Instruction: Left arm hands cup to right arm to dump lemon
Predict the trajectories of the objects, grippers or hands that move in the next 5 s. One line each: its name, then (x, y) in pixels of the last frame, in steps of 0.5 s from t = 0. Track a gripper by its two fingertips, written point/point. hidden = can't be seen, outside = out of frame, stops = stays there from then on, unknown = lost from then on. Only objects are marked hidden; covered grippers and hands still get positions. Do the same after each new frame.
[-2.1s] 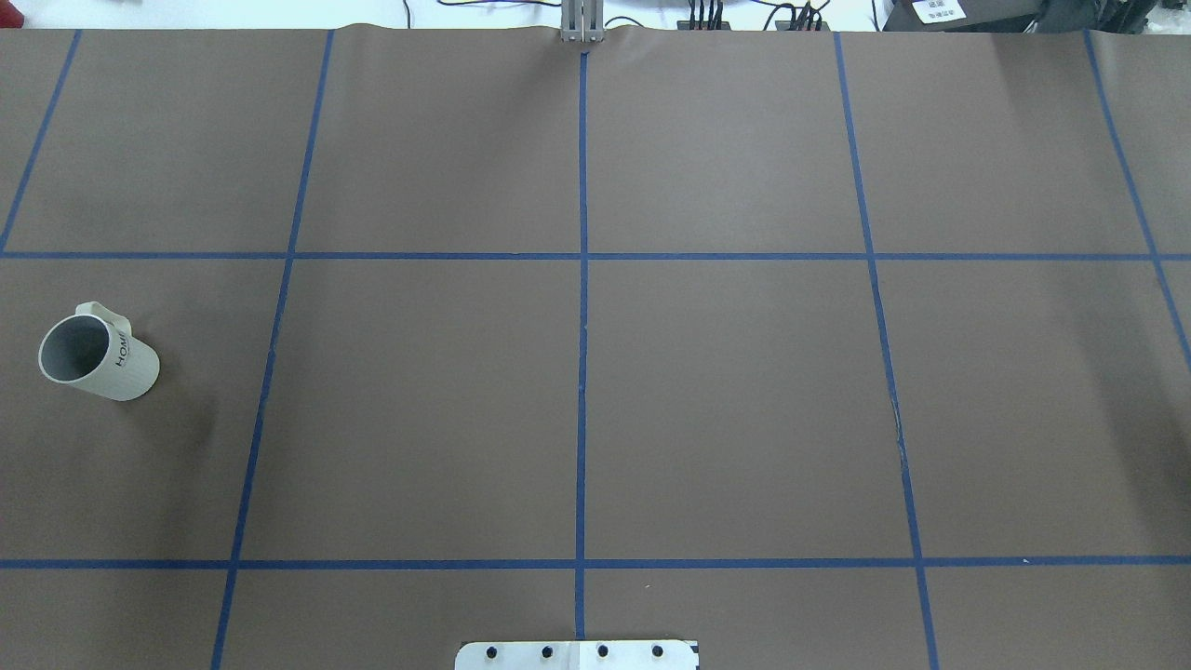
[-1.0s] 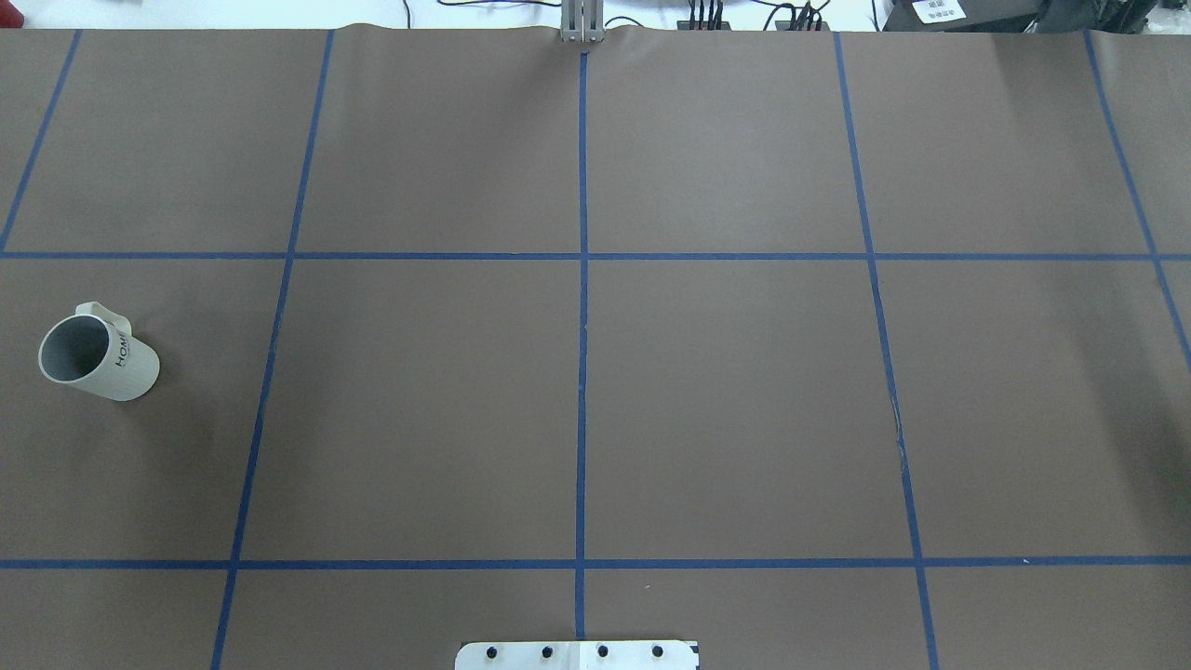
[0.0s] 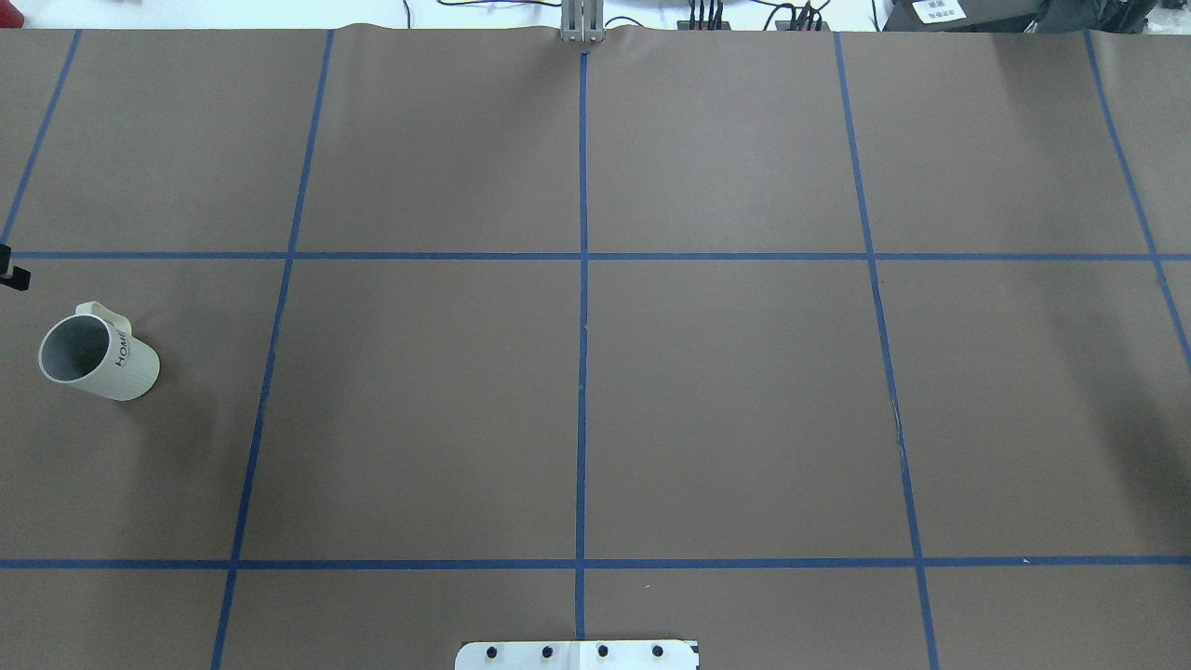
white mug: (101, 354) (101, 354) (101, 354) (103, 352) (118, 327) (158, 257) (254, 213) (380, 183) (485, 165) (533, 165) (568, 176)
robot's left gripper: outside/(28, 282) outside/(62, 320) (9, 348)/(81, 343) (35, 355)/(84, 352) (78, 355)/(81, 355) (108, 273)/(111, 272) (181, 202)/(185, 201) (341, 196)/(344, 195) (465, 181)/(467, 179) (503, 182)/(506, 180) (537, 189)/(540, 187)
robot's right gripper: outside outside outside outside outside outside (1073, 159)/(1136, 129) (901, 154)/(961, 118) (751, 210)/(813, 172) (680, 259)/(740, 218) (629, 277)/(689, 235)

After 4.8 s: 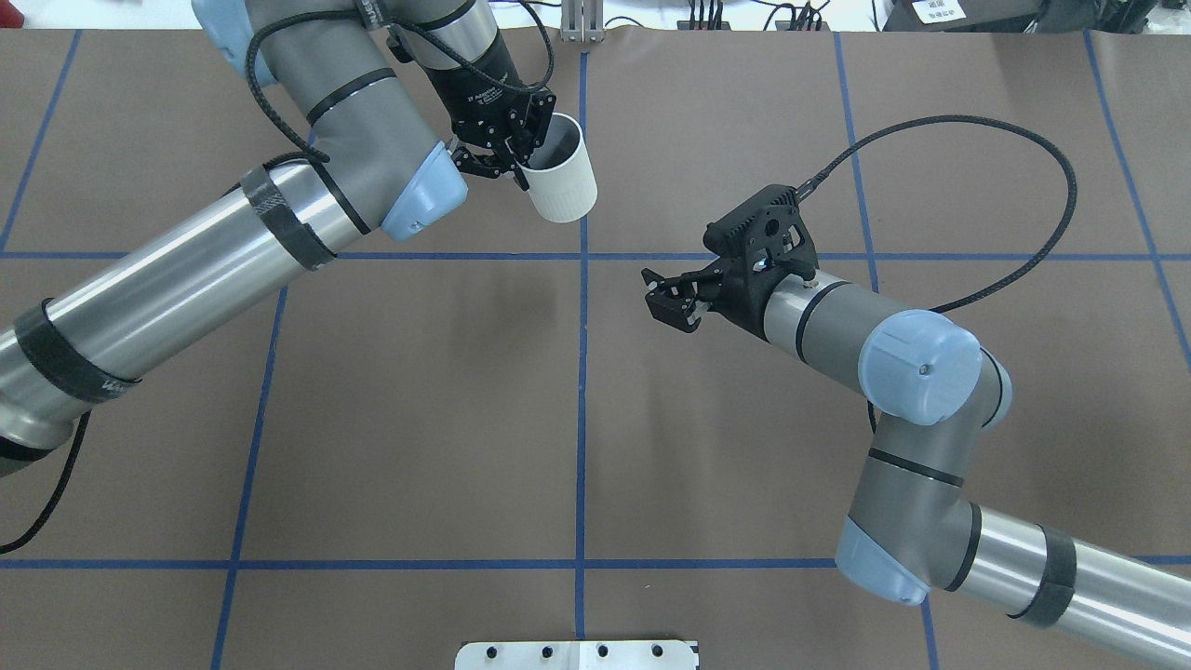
white mug: (556, 167) (582, 187) (604, 205) (620, 218) (636, 230) (642, 239) (642, 240) (702, 216) (896, 190) (1097, 209) (1189, 236)
robot's left gripper: (526, 184)/(528, 182) (550, 199)/(553, 197) (579, 225)/(582, 223) (607, 249)/(610, 247) (618, 259)/(621, 257) (620, 260)/(623, 258) (593, 254)/(647, 218) (545, 186)/(610, 137) (514, 157)/(578, 106) stops
robot's right gripper: (647, 274)/(706, 232) (618, 276)/(678, 235) (615, 272)/(676, 231) (612, 271)/(672, 231) (609, 272)/(670, 232) (612, 269)/(667, 235) (615, 267)/(669, 237) (646, 251)/(701, 221) (851, 209)/(915, 183) (1065, 235)/(1133, 210) outside

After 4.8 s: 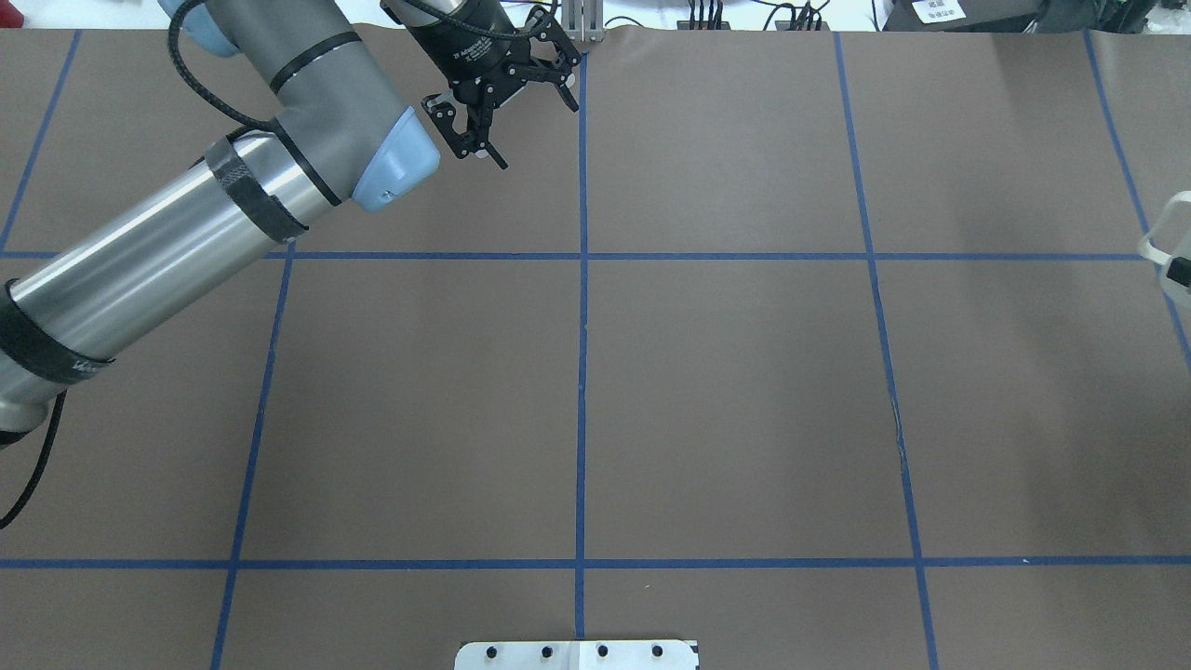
robot's right gripper: (1181, 262)/outside outside outside outside outside outside outside outside outside outside outside

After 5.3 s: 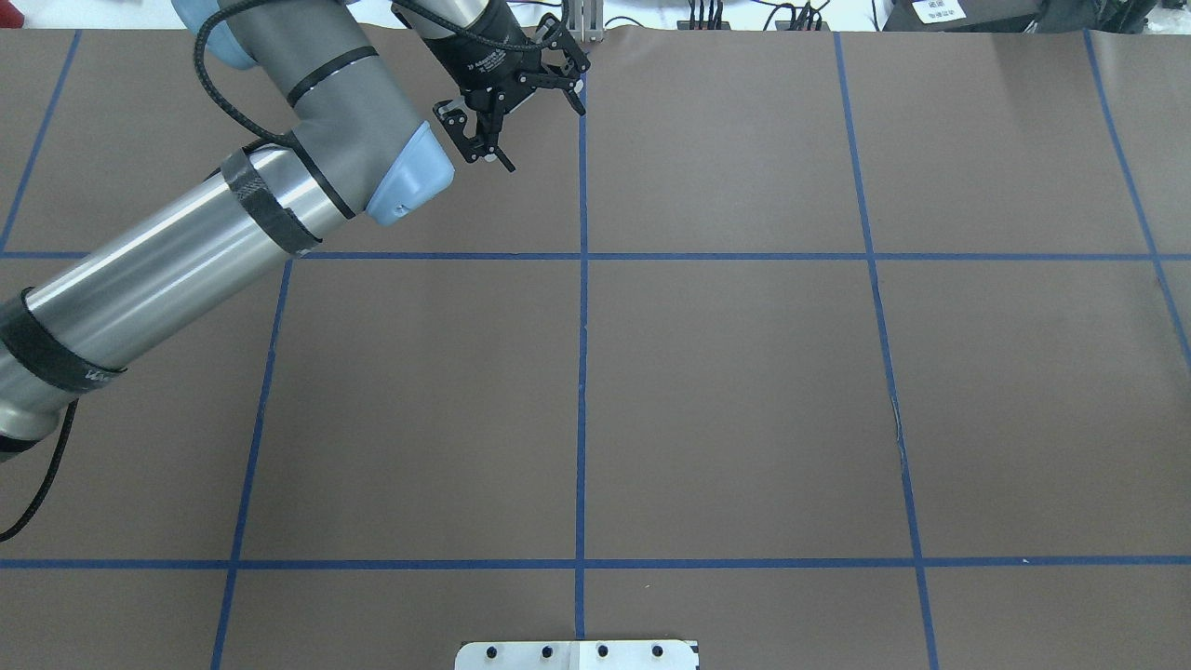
white mug: hidden hidden hidden hidden hidden hidden hidden (1044, 38) (881, 55) (771, 109) (687, 134)
robot's left gripper: (513, 163)/(576, 113) (514, 165)/(578, 115) (515, 165)/(579, 115) (516, 167)/(580, 117) (513, 169)/(576, 120) (509, 171)/(573, 123) (505, 168)/(569, 121) (498, 162)/(563, 117) (495, 155)/(560, 110) (481, 127)/(547, 80) (470, 107)/(537, 56)
robot's right gripper: outside outside outside outside outside outside (1183, 65)/outside (988, 34)/(1055, 31) (836, 91)/(907, 71) (742, 147)/(809, 118) (664, 169)/(729, 138)

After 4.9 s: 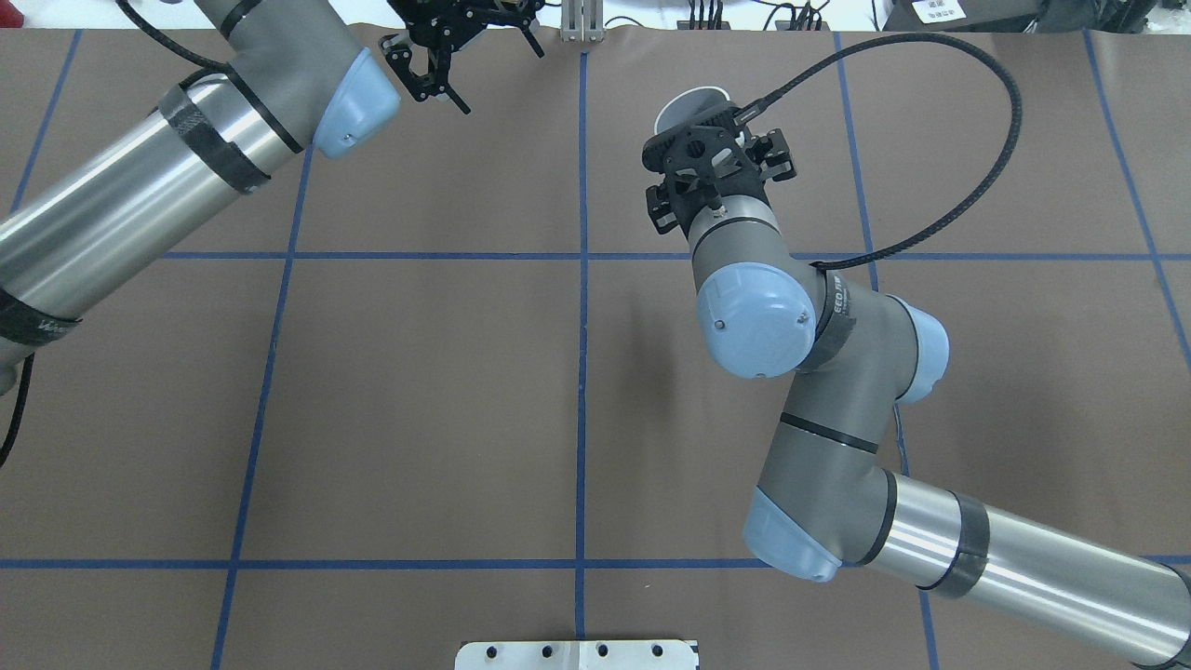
white mug: (694, 134) (649, 137) (627, 137) (623, 136) (621, 138) (620, 140) (620, 140) (619, 136) (617, 124) (585, 103) (478, 61)
robot's left gripper: (470, 107)/(536, 56) (489, 116)/(557, 66) (529, 152)/(596, 107) (547, 159)/(603, 123) (557, 154)/(605, 123) (570, 164)/(610, 138) (580, 166)/(606, 150) (588, 163)/(598, 157) (592, 161)/(595, 160) (560, 107)/(563, 105) (461, 18)/(464, 15)
robot's right gripper: (675, 168)/(740, 137) (629, 170)/(691, 139) (614, 169)/(677, 138) (612, 168)/(674, 139) (609, 173)/(671, 143) (608, 173)/(671, 144) stops

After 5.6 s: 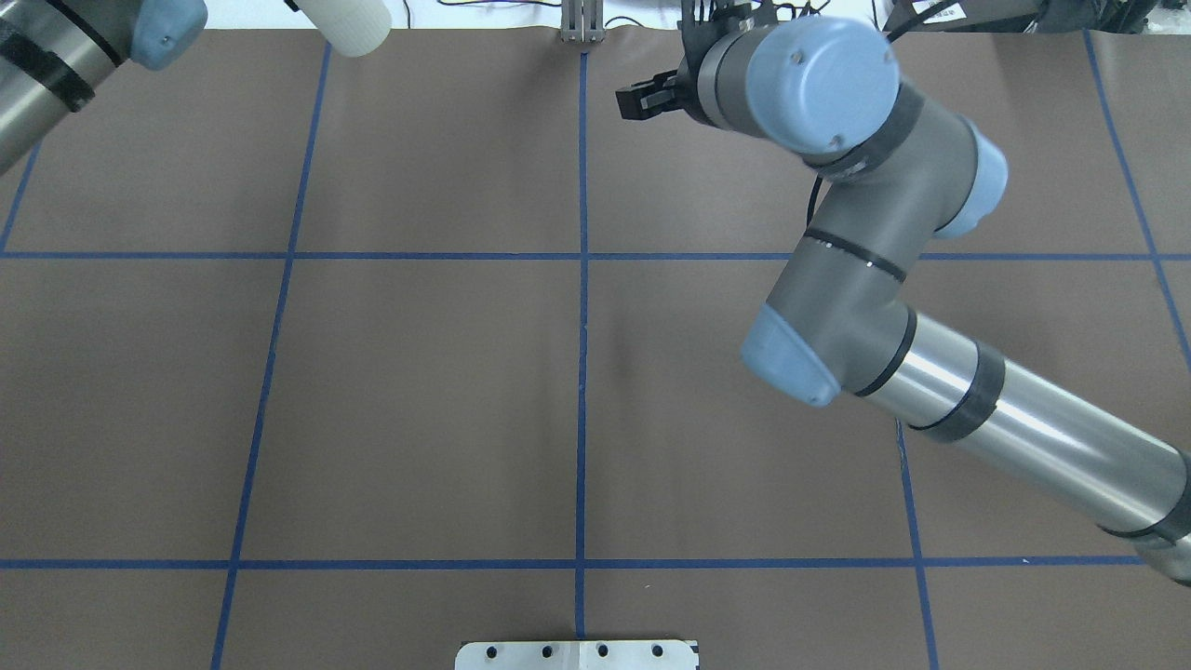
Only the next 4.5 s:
white mug: (344, 9) (210, 119) (117, 228) (92, 301) (88, 334) (84, 349) stops
robot's left gripper: (299, 7)/(302, 5) (178, 104)/(181, 103) (62, 228)/(65, 228) (56, 303)/(59, 303) (37, 343)/(54, 340) (3, 343)/(74, 335) outside outside outside outside
robot's right gripper: (640, 95)/(717, 70) (779, 37)/(860, 36) (944, 92)/(1037, 85) (1054, 153)/(1150, 130) (1076, 169)/(1171, 144) (1080, 172)/(1175, 147) (1144, 208)/outside outside outside outside

